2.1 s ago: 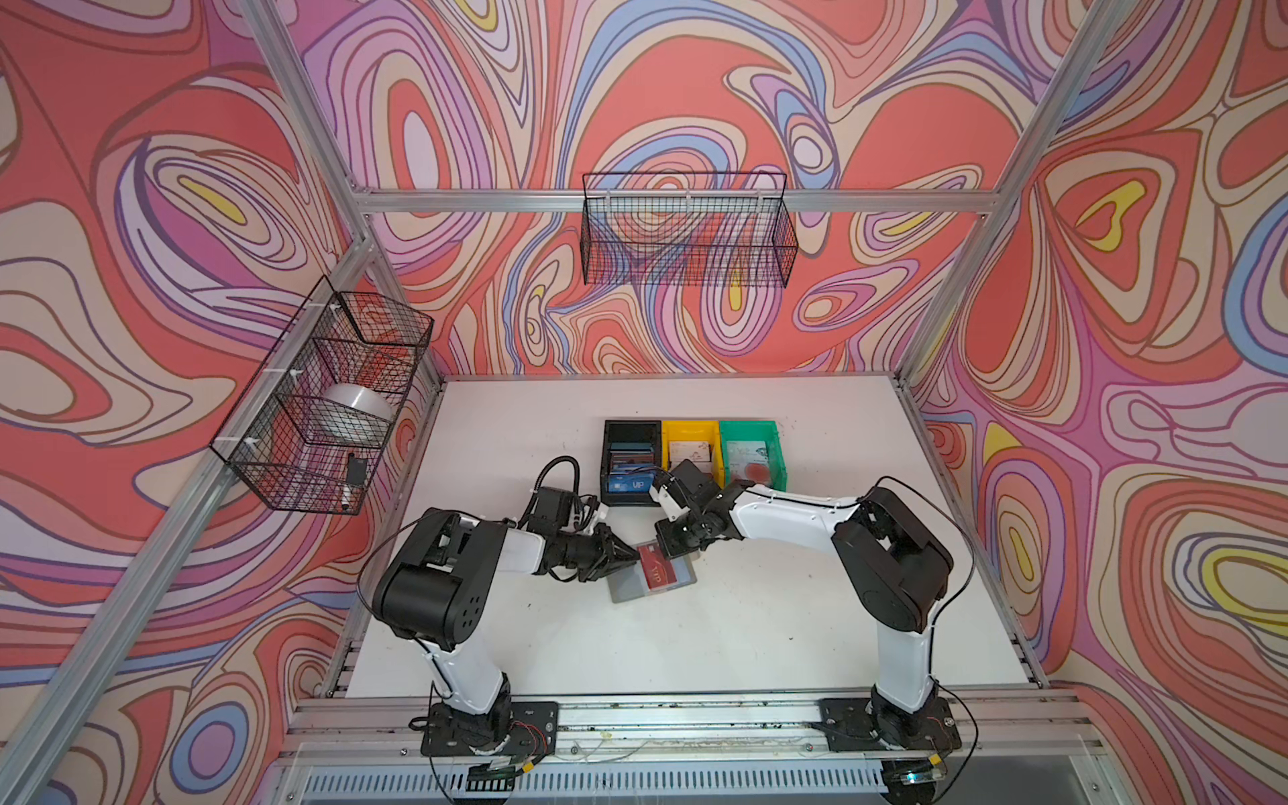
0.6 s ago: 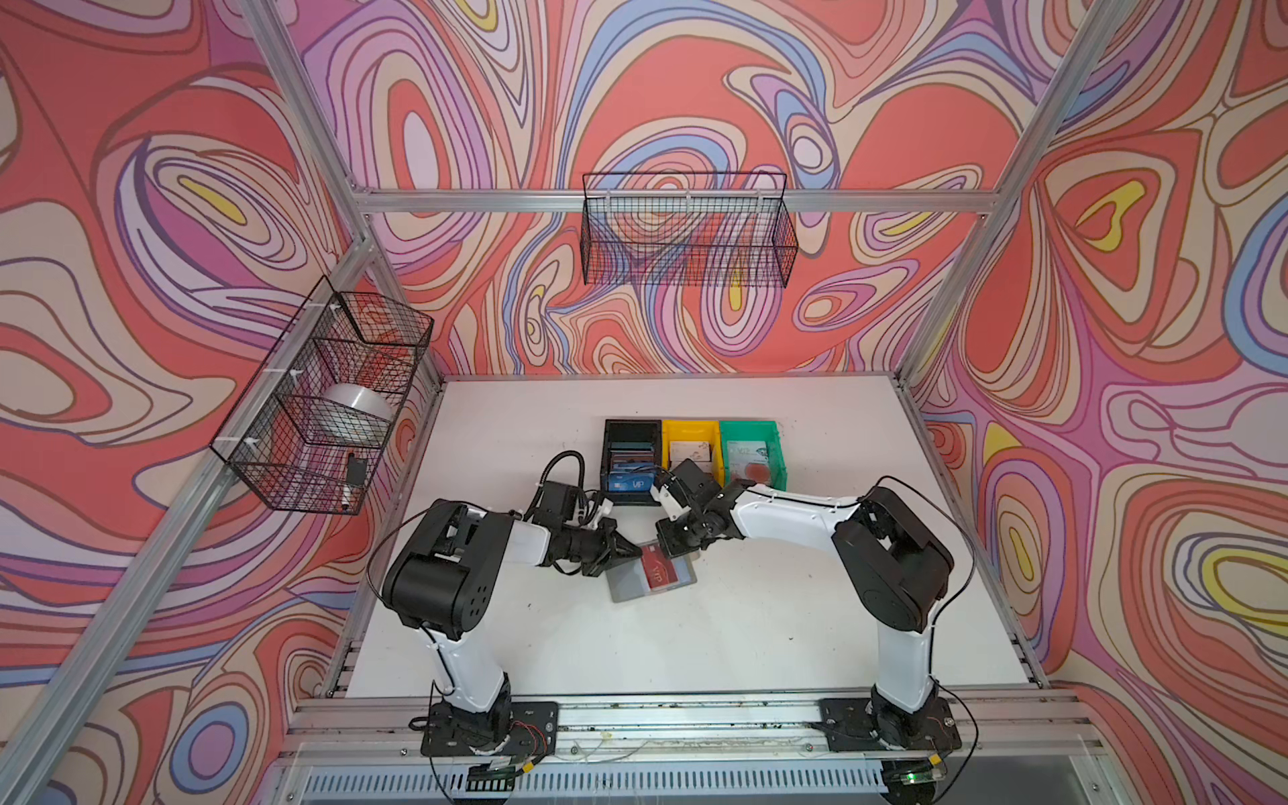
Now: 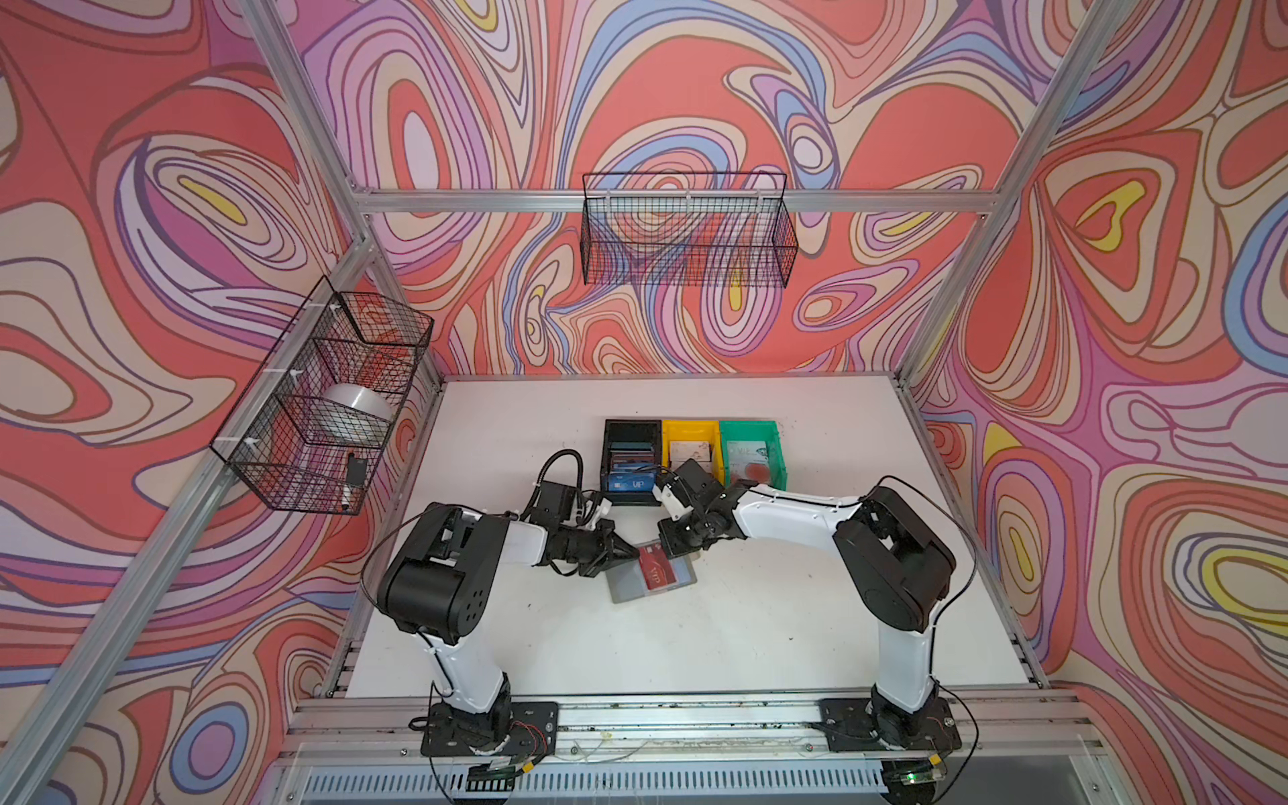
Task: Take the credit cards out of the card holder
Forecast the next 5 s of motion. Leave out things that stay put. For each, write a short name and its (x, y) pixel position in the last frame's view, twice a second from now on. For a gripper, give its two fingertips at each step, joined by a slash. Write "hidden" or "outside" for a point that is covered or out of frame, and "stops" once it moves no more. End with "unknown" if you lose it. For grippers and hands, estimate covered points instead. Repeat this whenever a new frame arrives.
red credit card: (654, 566) (640, 567) (632, 556) (637, 537) (645, 535) (647, 539) (655, 520) (668, 492) (678, 485) (688, 477) (690, 479)
robot's left gripper: (638, 556)/(638, 556) (624, 559)/(624, 559) (612, 541)/(612, 541) (620, 522)/(620, 522) (629, 523)/(629, 523) (630, 524)/(630, 524) (629, 529)/(630, 527) (624, 524)/(627, 520) (624, 532)/(628, 528) stops
robot's right gripper: (664, 547)/(665, 546) (665, 546)/(666, 546) (677, 538)/(684, 537) (657, 538)/(667, 538) (649, 532)/(657, 534) (652, 531)/(655, 532) (656, 535)/(656, 535) (680, 471)/(680, 471) (704, 453)/(704, 453) (700, 469)/(700, 469) (690, 481)/(692, 477)

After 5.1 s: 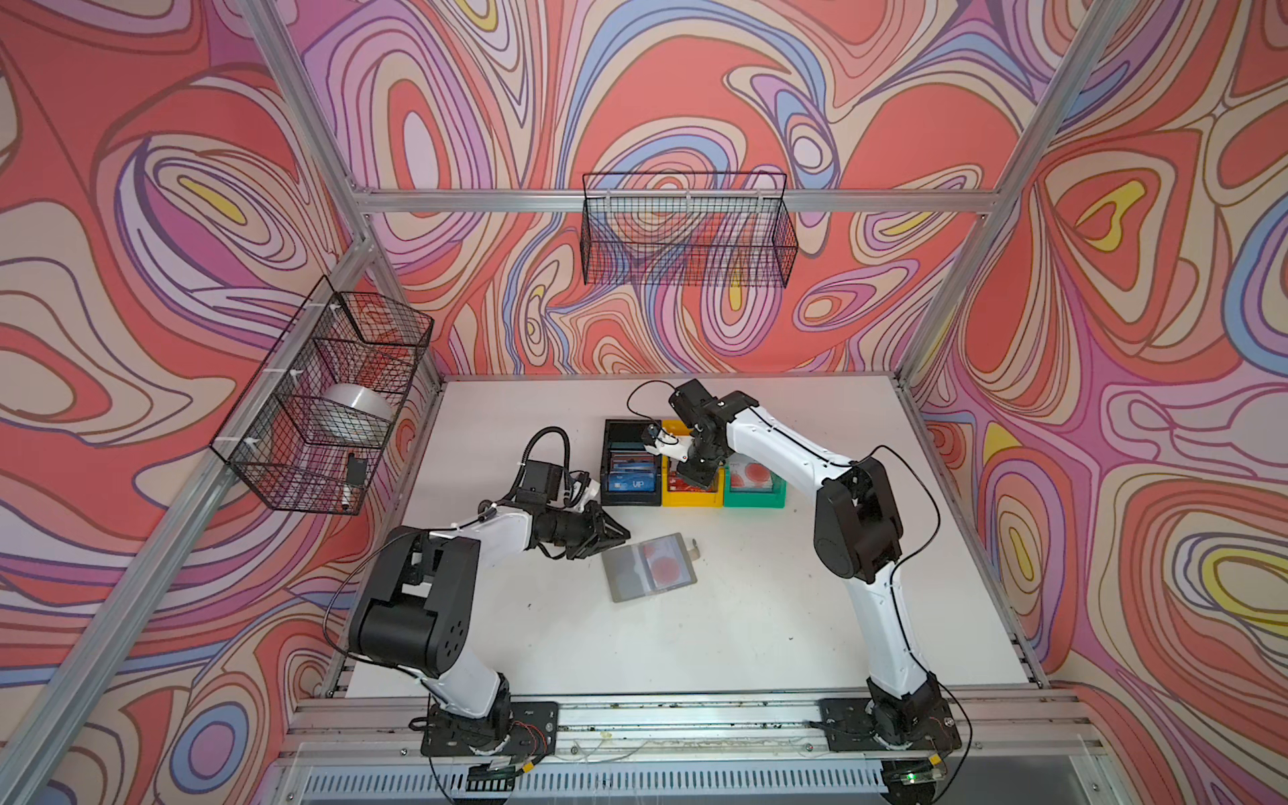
robot's left gripper: (626, 539)/(630, 536) (626, 542)/(629, 538) (622, 554)/(624, 552) (626, 564)/(626, 564) (626, 565)/(626, 565) (628, 565)/(628, 565) (626, 564)/(626, 564) (616, 557)/(617, 557) (612, 555)/(614, 553) (624, 559)/(628, 556) (628, 557)/(630, 555)
robot's right gripper: (689, 481)/(692, 475) (690, 474)/(697, 464) (660, 515)/(662, 513) (671, 551)/(674, 549) (681, 562)/(684, 561) (674, 560)/(677, 559) stops

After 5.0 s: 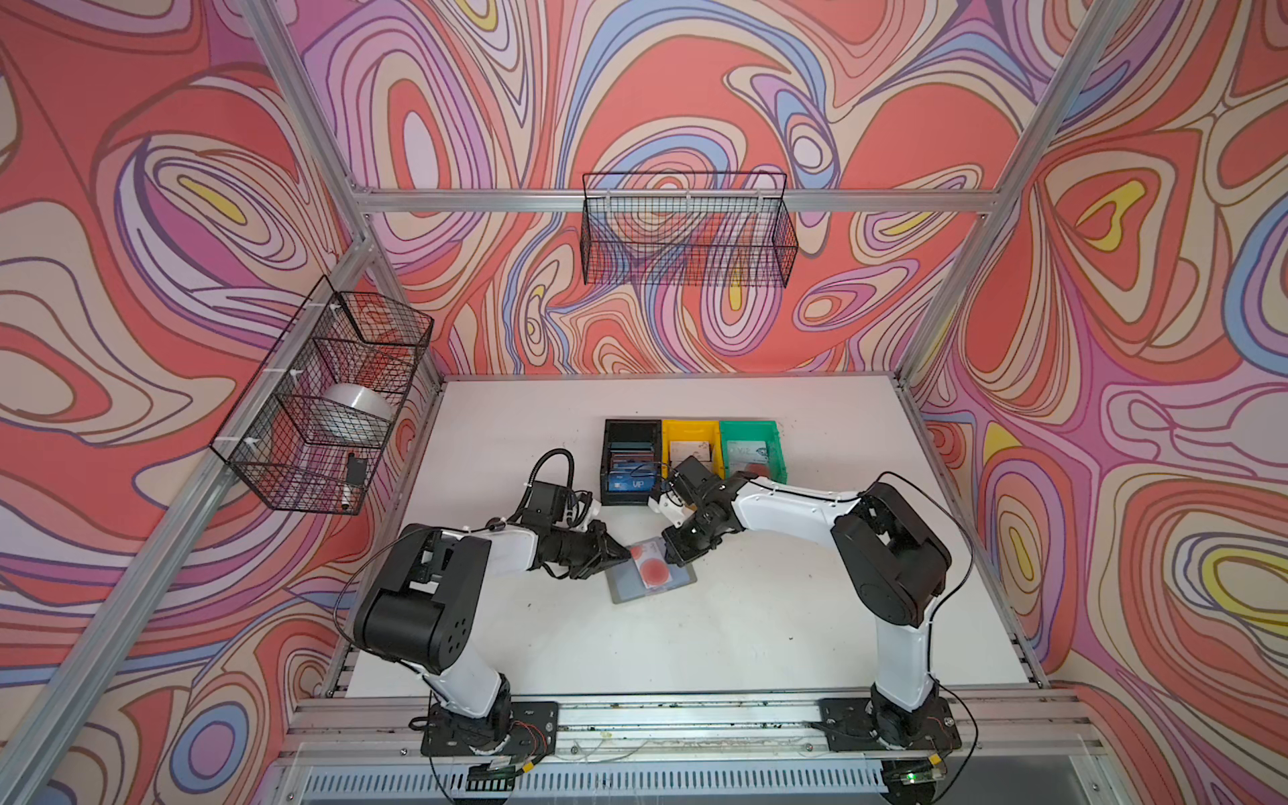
white card with red circles: (652, 566) (650, 566) (650, 566) (650, 566) (650, 566) (649, 567) (645, 572) (632, 577) (609, 563) (623, 529) (642, 515)
robot's left gripper: (628, 557)/(630, 556) (629, 557)/(631, 555) (631, 558)/(633, 556) (632, 557)/(634, 556) (634, 556)/(635, 555) (634, 556)/(634, 556) (627, 564)/(627, 564) (616, 566)/(616, 566) (592, 556)/(592, 556) (606, 516)/(606, 516) (627, 503)/(627, 503)
robot's right gripper: (668, 561)/(670, 560) (667, 561)/(670, 560) (667, 562)/(669, 560) (667, 562)/(669, 560) (667, 562)/(669, 560) (667, 561)/(670, 560) (667, 562)/(670, 560) (668, 562)/(671, 560) (667, 563)/(671, 561) (665, 519)/(672, 516) (650, 521)/(657, 520)

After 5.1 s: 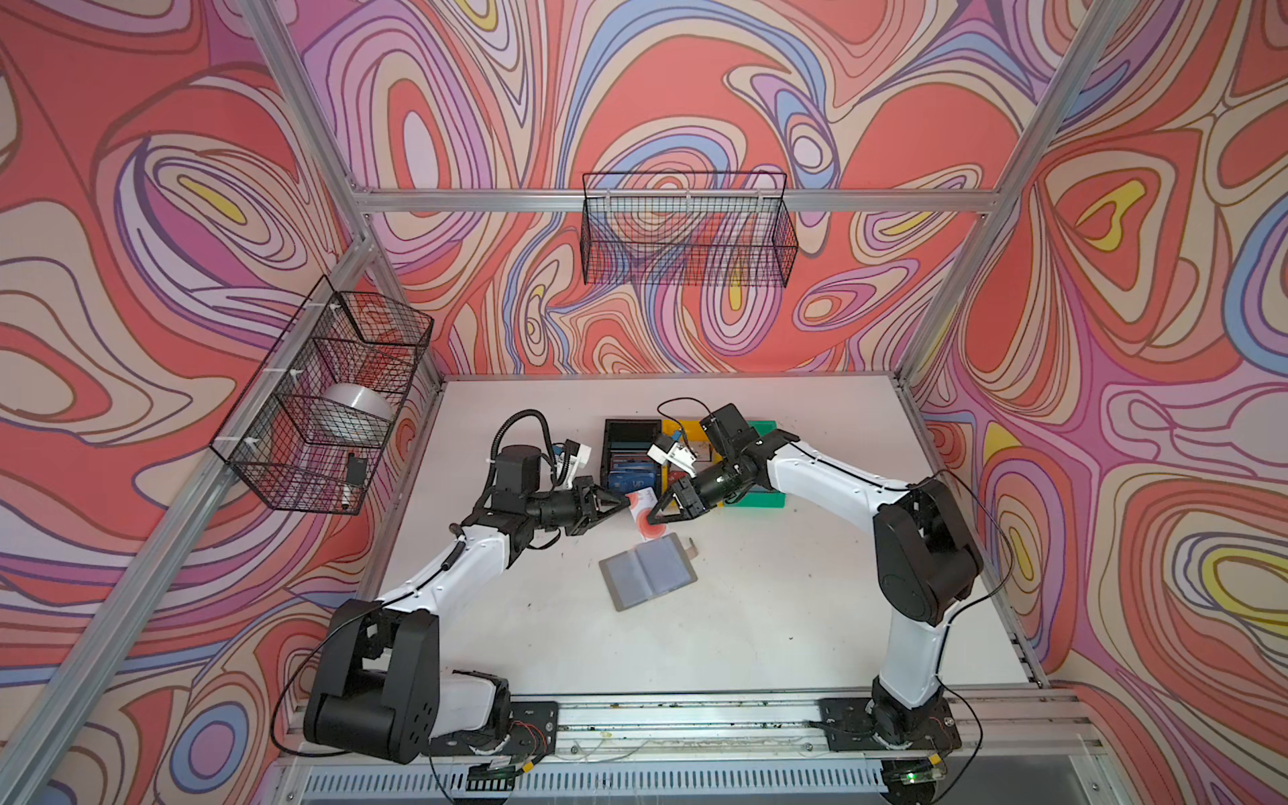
white card with red circles: (646, 513) (650, 513) (685, 495) (748, 464) (751, 471) stops
robot's left gripper: (629, 503)/(629, 503) (628, 505)/(629, 505) (623, 515)/(626, 512) (623, 512)/(626, 510) (623, 512)/(625, 510) (622, 511)/(625, 509) (622, 510)/(625, 507) (622, 509)/(626, 506) (623, 510)/(626, 507) (623, 511)/(626, 508) (596, 478)/(609, 470)
robot's right gripper: (649, 520)/(655, 519) (653, 519)/(654, 519) (692, 494)/(692, 494) (763, 456)/(763, 456) (766, 460)/(766, 460) (764, 466)/(764, 465) (758, 480)/(758, 479) (755, 486)/(755, 486) (753, 487)/(755, 476) (757, 458)/(761, 444) (769, 443)/(813, 417)

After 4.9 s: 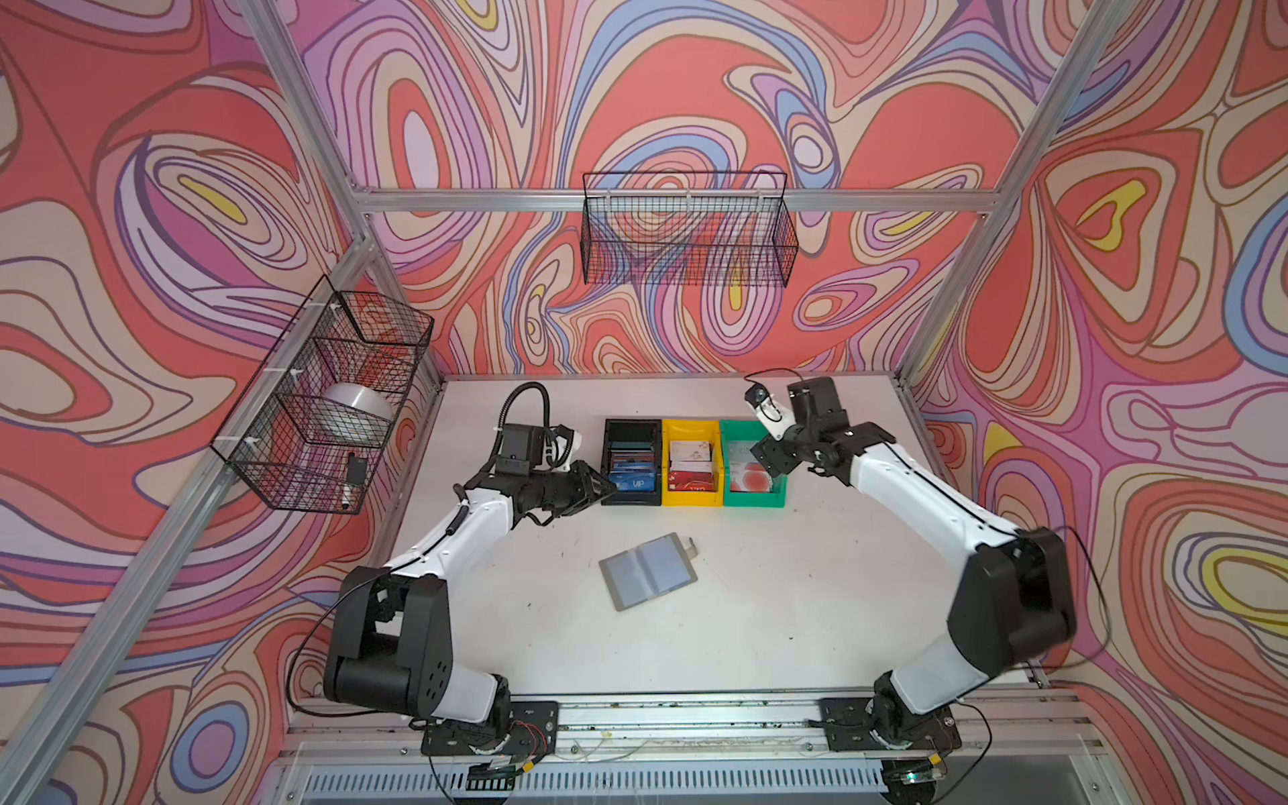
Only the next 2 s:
robot's left gripper: (610, 492)/(615, 488) (562, 469)/(595, 450) (502, 474)/(547, 469) (504, 486)/(548, 486) (500, 494)/(545, 493)
robot's right gripper: (757, 452)/(788, 424) (795, 465)/(843, 453) (783, 466)/(827, 458) (798, 479)/(844, 476) (810, 467)/(856, 469)

